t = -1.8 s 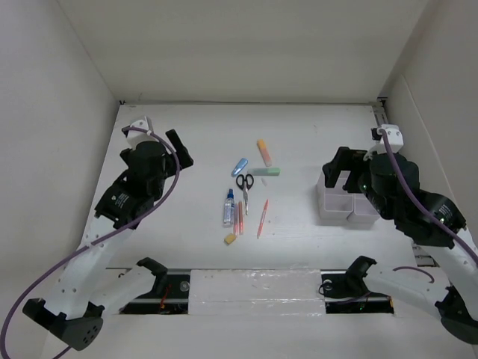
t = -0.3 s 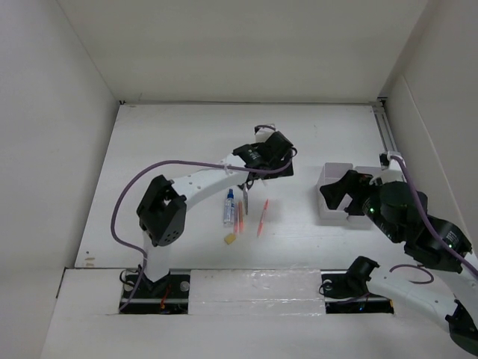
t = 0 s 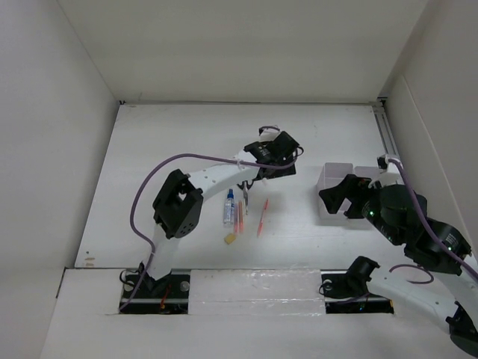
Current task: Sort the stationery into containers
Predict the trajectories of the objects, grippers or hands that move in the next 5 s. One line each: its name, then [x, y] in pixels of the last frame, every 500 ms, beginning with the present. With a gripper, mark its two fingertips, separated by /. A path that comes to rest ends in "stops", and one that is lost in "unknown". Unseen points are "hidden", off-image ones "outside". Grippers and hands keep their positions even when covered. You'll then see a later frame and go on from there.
robot's left gripper: [265, 175]/[287, 171] [264, 183]/[278, 178] [260, 183]/[270, 179] [261, 181]/[268, 178] [260, 182]/[263, 181] [263, 182]/[263, 182] [262, 166]/[263, 166] [213, 139]/[214, 139] [195, 145]/[196, 145] [197, 157]/[198, 157] [197, 158]/[198, 158]
robot's right gripper: [320, 190]/[343, 191] [322, 196]/[344, 195] [325, 199]/[347, 197] [330, 201]/[350, 198] [332, 203]/[352, 200] [326, 204]/[346, 200] [289, 215]/[308, 215] [256, 222]/[276, 222] [248, 215]/[265, 216] [254, 213]/[270, 215] [258, 216]/[267, 217]

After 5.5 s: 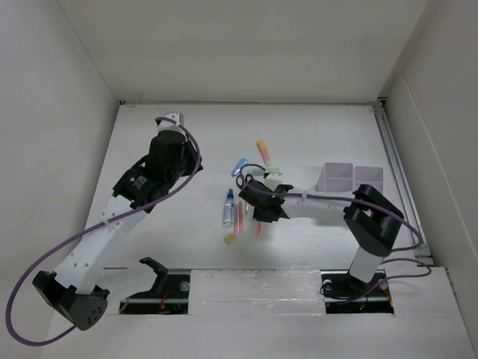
thin red highlighter pen: [261, 218] [244, 212] [226, 215] [224, 205] [216, 203] [213, 195] [212, 191] stops
small clear pen cap: hidden [206, 152] [217, 156] [207, 152] stops
robot's left gripper: [199, 157]/[200, 156] [207, 152]/[207, 152] [218, 156]/[218, 156] [207, 151]/[207, 151] stops
robot's right gripper: [262, 216]/[262, 216] [242, 209]/[242, 209] [223, 213]/[224, 212] [221, 203]/[222, 203] [213, 200]/[213, 200] [209, 191]/[209, 191] [210, 188]/[210, 188] stops

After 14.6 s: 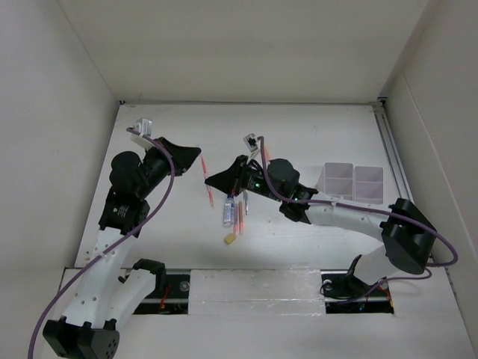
small clear pen cap: [198, 148] [197, 148] [197, 148] [198, 148] [198, 149] [198, 149] [203, 152] [206, 155] stops
robot's left gripper: [198, 148]/[198, 148] [196, 147]/[197, 147] [197, 147]/[197, 147] [198, 148]/[198, 148] [198, 148]/[199, 148] [198, 148]/[199, 148] [203, 151]/[203, 151] [205, 155]/[206, 155] stops

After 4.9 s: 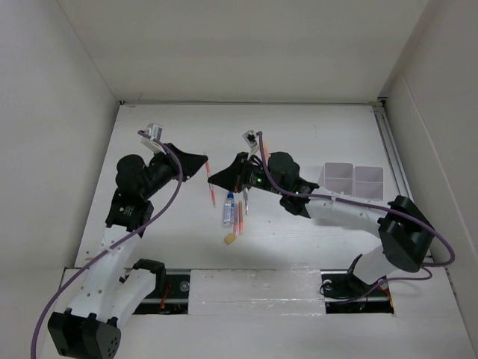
thin red highlighter pen: [211, 180] [211, 179] [211, 178] [211, 170] [226, 153] [284, 142] [344, 142] [364, 145] [371, 152] [386, 161] [383, 162]
small clear pen cap: [206, 156] [206, 155] [206, 154] [208, 145] [225, 130] [290, 124] [358, 126] [380, 131] [387, 140] [403, 152] [400, 154]
robot's left gripper: [206, 157]/[207, 157] [206, 155]/[207, 155] [206, 154]/[206, 154] [205, 158]/[213, 158] [181, 141]/[199, 133] [179, 172]/[202, 164] stops
robot's right gripper: [209, 177]/[209, 177] [209, 175]/[209, 175] [209, 174]/[209, 174] [209, 166]/[209, 166] [219, 154]/[219, 153] [283, 141]/[284, 141] [353, 140]/[354, 140] [360, 143]/[360, 144] [373, 151]/[373, 151] [385, 161]/[386, 161] [382, 163]/[382, 164]

